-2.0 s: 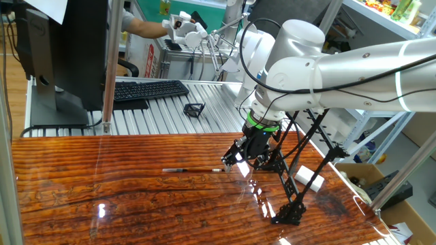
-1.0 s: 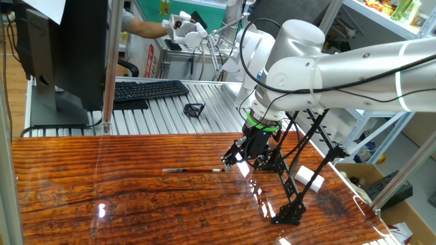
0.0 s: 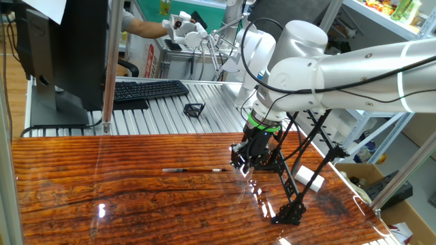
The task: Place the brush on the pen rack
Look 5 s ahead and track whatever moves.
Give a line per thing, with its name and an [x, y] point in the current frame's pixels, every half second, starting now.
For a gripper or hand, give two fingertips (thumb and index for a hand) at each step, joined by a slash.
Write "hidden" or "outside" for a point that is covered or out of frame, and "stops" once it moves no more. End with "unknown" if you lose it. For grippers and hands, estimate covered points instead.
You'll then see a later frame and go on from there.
human hand: [178, 24]/[193, 21] [178, 24]/[193, 21] [178, 24]/[193, 21] [177, 26]/[191, 23] [175, 28]/[189, 25] [173, 28]/[187, 25] [172, 28]/[186, 26] stops
gripper: [232, 174]/[244, 172] [238, 174]/[238, 174] [237, 174]/[237, 174] [233, 177]/[233, 177] [229, 178]/[229, 178] [225, 177]/[225, 177] [220, 174]/[220, 174] [216, 172]/[216, 172] [213, 170]/[213, 170] [212, 165]/[212, 165] [212, 165]/[212, 165]

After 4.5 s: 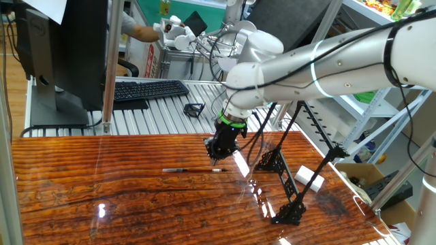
human hand: [168, 27]/[183, 25] [168, 27]/[183, 25] [168, 27]/[183, 25] [168, 29]/[183, 27] [171, 33]/[186, 31] [176, 37]/[190, 35] stops

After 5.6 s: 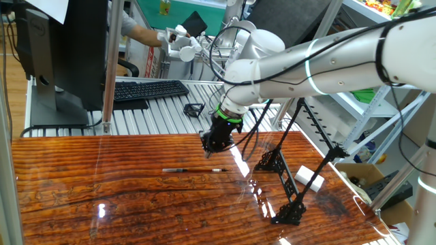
human hand: [173, 37]/[187, 35] [172, 38]/[187, 36] [172, 39]/[187, 37] [173, 40]/[188, 38] [172, 41]/[187, 40] [172, 43]/[187, 41] [172, 43]/[188, 41] [173, 45]/[189, 43] stops
gripper: [205, 157]/[205, 157] [202, 156]/[202, 156] [203, 156]/[203, 156] [204, 157]/[204, 157] [203, 159]/[203, 159] [204, 160]/[204, 160] [205, 162]/[205, 162] [206, 163]/[206, 163] [209, 166]/[209, 166] stops

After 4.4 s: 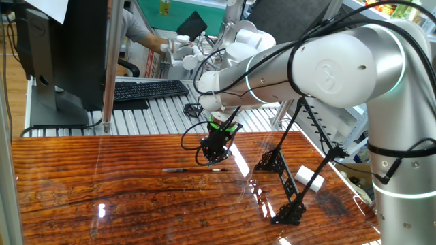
gripper: [209, 166]/[209, 166] [210, 168]/[210, 168] [210, 167]/[210, 168] [208, 166]/[212, 169] [208, 165]/[211, 169] [208, 165]/[212, 169] [208, 165]/[211, 168] [207, 164]/[211, 167] [205, 164]/[209, 167] [203, 162]/[206, 166] [200, 163]/[203, 167]

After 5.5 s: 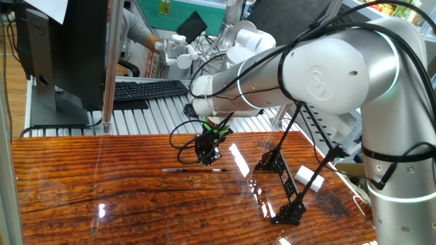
human hand: [169, 46]/[185, 44] [169, 46]/[185, 44] [171, 48]/[187, 47] [174, 50]/[190, 49] [177, 53]/[192, 51] [177, 53]/[193, 52] [174, 51]/[190, 50] [170, 48]/[186, 47] stops
gripper: [198, 163]/[201, 167] [197, 163]/[200, 166] [198, 164]/[199, 165] [199, 165]/[199, 165] [199, 165]/[199, 165] [199, 165]/[199, 165] [196, 163]/[196, 163] [189, 159]/[189, 159] [188, 158]/[188, 158] [187, 157]/[190, 161] [189, 158]/[192, 162]

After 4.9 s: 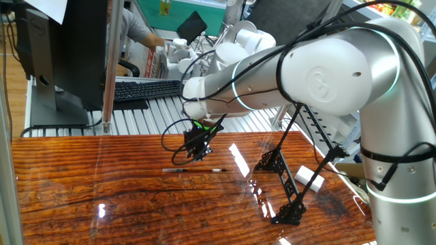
human hand: [170, 49]/[187, 48] [171, 50]/[188, 49] [172, 51]/[189, 50] [172, 51]/[189, 50] [172, 51]/[189, 50] [172, 51]/[188, 50] [172, 41]/[188, 39] [174, 31]/[190, 29] [174, 28]/[191, 26] stops
gripper: [188, 157]/[191, 161] [190, 160]/[194, 164] [192, 161]/[196, 165] [191, 160]/[197, 166] [192, 161]/[196, 165] stops

